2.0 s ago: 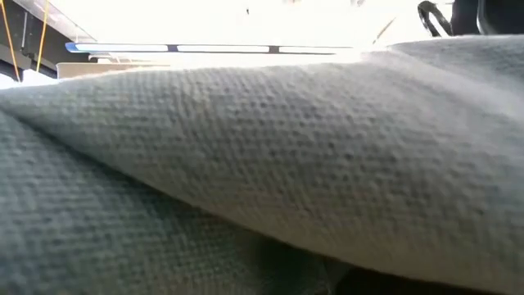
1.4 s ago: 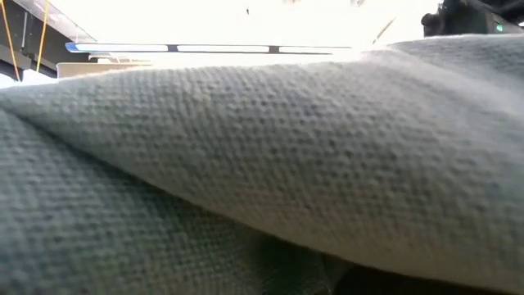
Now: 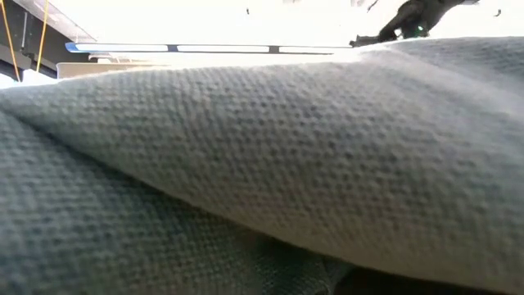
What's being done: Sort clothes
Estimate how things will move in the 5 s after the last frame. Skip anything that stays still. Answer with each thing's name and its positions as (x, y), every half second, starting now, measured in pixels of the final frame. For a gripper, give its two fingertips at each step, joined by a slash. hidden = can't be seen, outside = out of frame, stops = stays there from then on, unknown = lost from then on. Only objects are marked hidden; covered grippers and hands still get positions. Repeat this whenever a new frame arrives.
robot's left gripper: outside outside outside outside outside outside outside outside outside outside (321, 2)/outside
robot's right gripper: (392, 146)/(401, 141) (387, 117)/(395, 113) (338, 72)/(344, 77) (353, 154)/(353, 154) (346, 115)/(346, 115) (350, 11)/(350, 11) (370, 49)/(369, 50) (326, 206)/(326, 201) (322, 83)/(323, 83) outside outside

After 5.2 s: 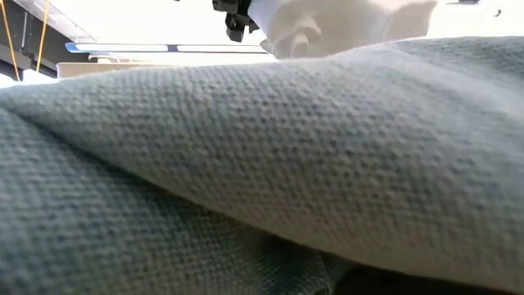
white garment: (340, 38) (295, 34) (199, 11) hidden hidden hidden hidden hidden hidden hidden hidden
robot's left gripper: (323, 6)/outside outside outside (179, 70)/(180, 70) (174, 122)/(178, 122) (164, 66)/(174, 61) (167, 22)/(169, 6) (106, 44)/(94, 39) (119, 134)/(106, 138) (105, 180)/(96, 189) (149, 41)/(149, 41)
robot's right gripper: outside outside outside outside/(353, 3) outside/(353, 3) outside/(353, 5) outside/(352, 7) outside/(345, 14) outside/(346, 15) (342, 8)/(344, 28) (342, 8)/(344, 28)

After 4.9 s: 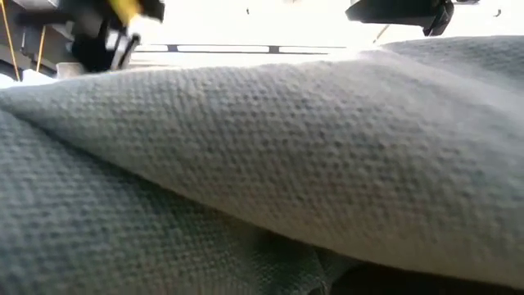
grey-blue knit garment: (264, 171) (257, 154) (259, 163) (260, 168) (260, 168) (260, 168) (260, 168) (260, 168) (260, 167) (261, 164) (262, 160)
cream garment: hidden (115, 25) (130, 36) (157, 40) (181, 57) hidden hidden hidden hidden hidden hidden
robot's left gripper: (122, 104)/(121, 104) outside outside outside (200, 18)/(200, 18) (160, 114)/(160, 114) (163, 149)/(164, 149) (179, 56)/(187, 50) (149, 42)/(154, 36) (155, 52)/(160, 47) (166, 40)/(169, 34)
robot's right gripper: (342, 8)/(344, 28) (342, 8)/(344, 28) (342, 9)/(344, 29) (338, 12)/(341, 31) (339, 11)/(341, 32) (343, 15)/(343, 36) (343, 15)/(343, 36) (279, 47)/(290, 61) (246, 146)/(262, 148) (243, 187)/(260, 186) (237, 154)/(238, 154)

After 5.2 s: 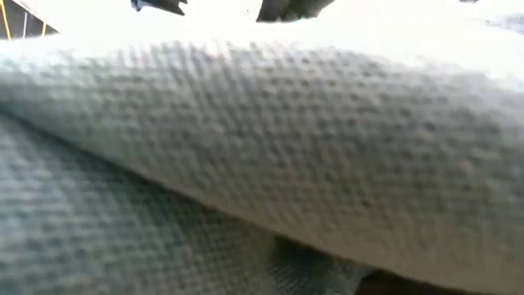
grey-blue knit garment: (262, 158) (262, 156) (262, 156) (262, 156) (261, 152) stops
teal garment: hidden (278, 29) (307, 16) (377, 20) (385, 20) (385, 20) hidden (372, 20) (325, 16) (261, 16) hidden
robot's left gripper: (184, 15)/(186, 5) outside (316, 2)/outside (268, 73)/(266, 69) (250, 73)/(248, 73) (266, 96)/(264, 95) (252, 75)/(247, 71) (196, 15)/(193, 11) (196, 14)/(193, 10) outside outside
robot's right gripper: (244, 61)/(245, 61) outside outside outside (474, 82)/(472, 84) (339, 70)/(340, 96) (310, 230)/(315, 220) (301, 14)/(304, 17) outside outside (207, 34)/(208, 36)

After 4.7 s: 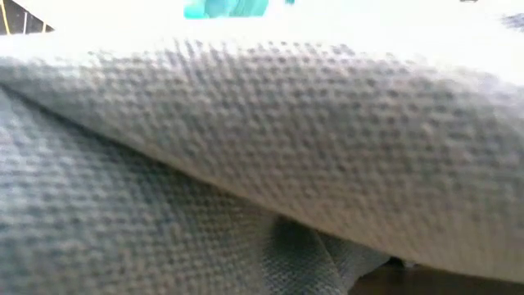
teal garment: (236, 16) hidden hidden hidden (233, 20) (250, 25) (241, 24) (233, 23) (228, 21) (241, 22) hidden
robot's left gripper: outside outside outside outside outside (227, 64)/(230, 65) (193, 96)/(194, 96) (207, 91)/(207, 91) (192, 111)/(192, 111) (191, 119)/(191, 119) (167, 141)/(167, 141)
robot's right gripper: outside (185, 86)/(187, 88) (185, 129)/(192, 132) (218, 41)/(224, 48) (230, 2)/(235, 10) (227, 7)/(231, 20) (232, 7)/(237, 21) outside outside outside outside

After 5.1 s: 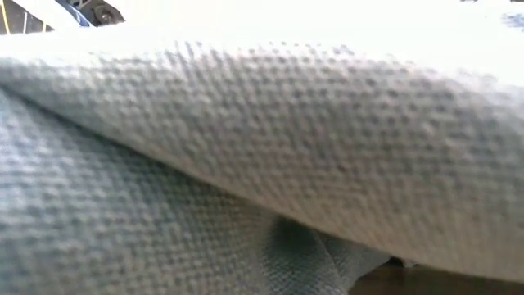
grey-blue knit garment: (260, 151) (260, 151) (260, 151) (260, 151) (260, 151) (260, 151) (260, 151) (259, 165) (263, 173) (303, 133) (352, 82)
robot's left gripper: (153, 149)/(153, 149) (148, 106)/(148, 106) (176, 124)/(176, 124) (182, 135)/(182, 135) (184, 30)/(184, 30) (158, 16)/(158, 16) outside (144, 4)/(144, 4) (143, 10)/(143, 10) outside outside
robot's right gripper: outside outside outside outside outside (349, 118)/(342, 123) outside/(241, 75) (227, 209)/(230, 199) (264, 291)/(265, 274) (285, 160)/(285, 159) (261, 4)/(262, 6)

